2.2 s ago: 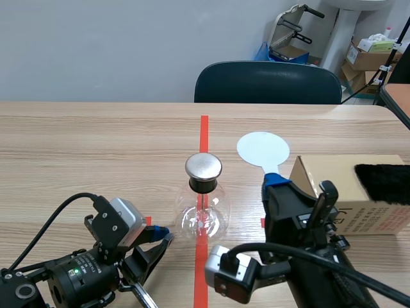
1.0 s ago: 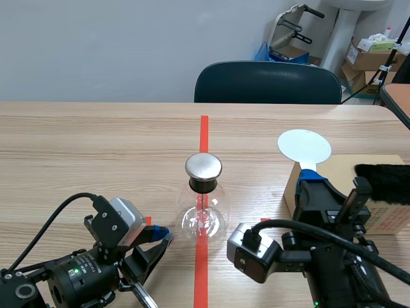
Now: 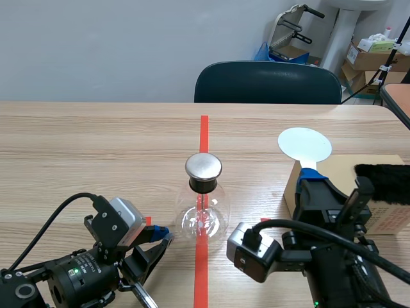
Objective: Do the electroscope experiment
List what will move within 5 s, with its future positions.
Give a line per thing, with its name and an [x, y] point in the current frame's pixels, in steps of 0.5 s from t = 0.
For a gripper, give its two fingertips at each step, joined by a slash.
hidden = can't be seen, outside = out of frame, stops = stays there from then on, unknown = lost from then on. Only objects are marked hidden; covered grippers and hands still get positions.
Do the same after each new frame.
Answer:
white paddle with red-taped handle: [306, 153] [305, 150] [310, 151] [330, 167] [336, 181] [335, 187] [337, 190] [338, 191] [338, 187] [336, 191] [336, 191]
robot's left gripper: [169, 234]/[170, 235] [169, 234]/[170, 235] [151, 237]/[159, 245] [127, 216]/[139, 230] [118, 226]/[131, 251] [118, 228]/[131, 255] [125, 226]/[137, 254] [125, 226]/[138, 254] [127, 225]/[140, 253] [133, 224]/[147, 251] [133, 224]/[147, 251]
robot's right gripper: [304, 179]/[304, 178] [305, 177]/[305, 176] [326, 158]/[327, 158] [350, 174]/[350, 173] [341, 198]/[341, 197] [340, 211]/[341, 210] [341, 220]/[341, 220] [343, 214]/[343, 213] [342, 210]/[343, 209] [337, 219]/[349, 198] [331, 230]/[356, 185]

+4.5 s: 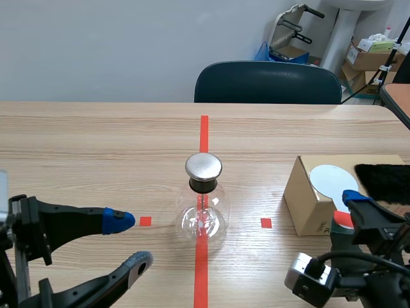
robot's left gripper: [133, 224]/[147, 251] [133, 224]/[147, 251] [133, 224]/[147, 251] [133, 224]/[147, 251] [133, 224]/[147, 251] [133, 224]/[147, 251] [132, 223]/[146, 251] [132, 223]/[146, 251] [132, 223]/[146, 251] [131, 219]/[146, 246] [102, 161]/[123, 176]
robot's right gripper: [337, 219]/[349, 198] [331, 230]/[356, 185] [331, 230]/[356, 185] [331, 230]/[356, 185] [331, 230]/[356, 185] [331, 230]/[355, 185] [331, 230]/[355, 185] [331, 230]/[355, 185] [331, 230]/[355, 185] [339, 243]/[367, 199] [370, 254]/outside

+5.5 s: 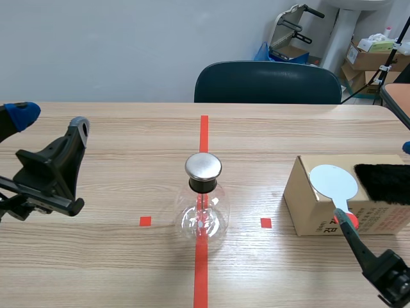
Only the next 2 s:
robot's left gripper: [41, 111]/[80, 121] [39, 113]/[85, 126] [47, 115]/[90, 128] stops
robot's right gripper: [339, 216]/[403, 155] [344, 246]/[383, 169] [339, 256]/[373, 176] stops

